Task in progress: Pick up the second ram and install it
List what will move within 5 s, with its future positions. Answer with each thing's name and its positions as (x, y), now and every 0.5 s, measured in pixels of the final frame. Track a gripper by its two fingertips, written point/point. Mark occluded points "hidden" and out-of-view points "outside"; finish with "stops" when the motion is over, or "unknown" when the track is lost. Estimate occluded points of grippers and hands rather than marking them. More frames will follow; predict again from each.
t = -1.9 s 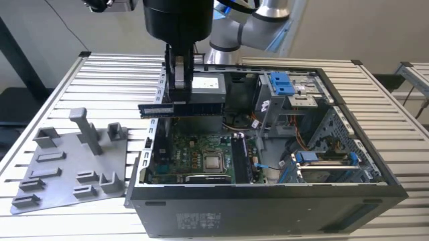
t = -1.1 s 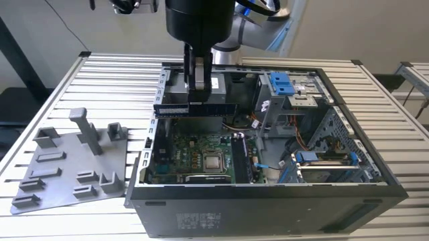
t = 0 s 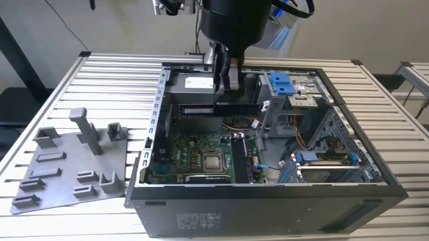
black RAM stick: (220, 110) (225, 111) (233, 111) (245, 111) (257, 111) (265, 112) (270, 112) (270, 110) (268, 107) (264, 99) (261, 94)
gripper: (219, 109)/(219, 111) (224, 110)/(224, 112) (231, 110)/(232, 112) (244, 110)/(244, 112) (256, 110)/(256, 112) (267, 110)/(267, 112) (269, 110)/(269, 112) (269, 110)/(269, 111) (266, 105)/(267, 107) (262, 98)/(262, 100) (257, 91)/(258, 92)

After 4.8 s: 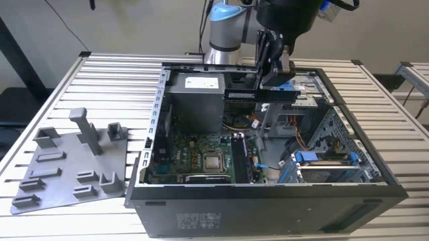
black RAM stick: (262, 96) (259, 90) (257, 84) (256, 82) stops
gripper: (259, 94)/(259, 95) (256, 87)/(256, 88) (254, 83)/(254, 84) (253, 79)/(254, 81) stops

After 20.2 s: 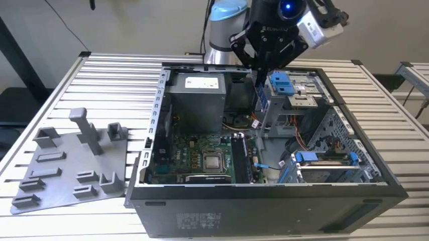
black RAM stick: (259, 86) (259, 86) (259, 86) (259, 86) (259, 86) (258, 88) (258, 90) (257, 93) (257, 97) (257, 100) (256, 102)
gripper: (259, 83)/(257, 83) (259, 83)/(257, 83) (259, 84)/(257, 84) (259, 84)/(257, 84) (259, 84)/(257, 84) (259, 85)/(257, 85) (259, 88)/(257, 88) (258, 90)/(256, 90) (258, 93)/(256, 93) (257, 96)/(255, 96) (257, 98)/(255, 98)

